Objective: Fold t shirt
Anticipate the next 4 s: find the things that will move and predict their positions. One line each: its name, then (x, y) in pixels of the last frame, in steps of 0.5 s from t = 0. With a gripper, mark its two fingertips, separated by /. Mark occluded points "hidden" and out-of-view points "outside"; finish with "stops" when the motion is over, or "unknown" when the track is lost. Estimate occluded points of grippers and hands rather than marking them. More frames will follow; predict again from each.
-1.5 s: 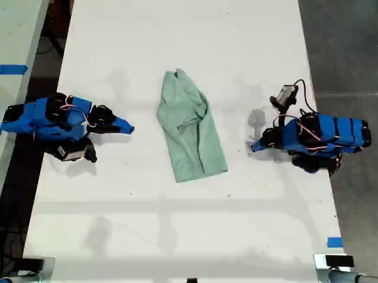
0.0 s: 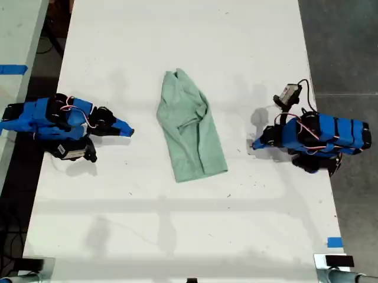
green t-shirt: (190, 129) (190, 129) (190, 129) (190, 129) (188, 130) (183, 135) (181, 134) (183, 122) (185, 117)
robot's left gripper: (134, 133)/(134, 133) (163, 156)/(160, 156) (186, 179)/(178, 178) (184, 178)/(183, 178) (183, 179)/(182, 179) (170, 188)/(170, 188) (162, 183)/(161, 182) (167, 118)/(167, 118) (171, 99)/(163, 99)
robot's right gripper: (254, 147)/(254, 147) (251, 143)/(251, 143) (243, 152)/(248, 153) (229, 162)/(236, 161) (224, 168)/(229, 167) (206, 184)/(207, 184) (198, 183)/(198, 182) (196, 122)/(196, 122) (214, 95)/(226, 98)

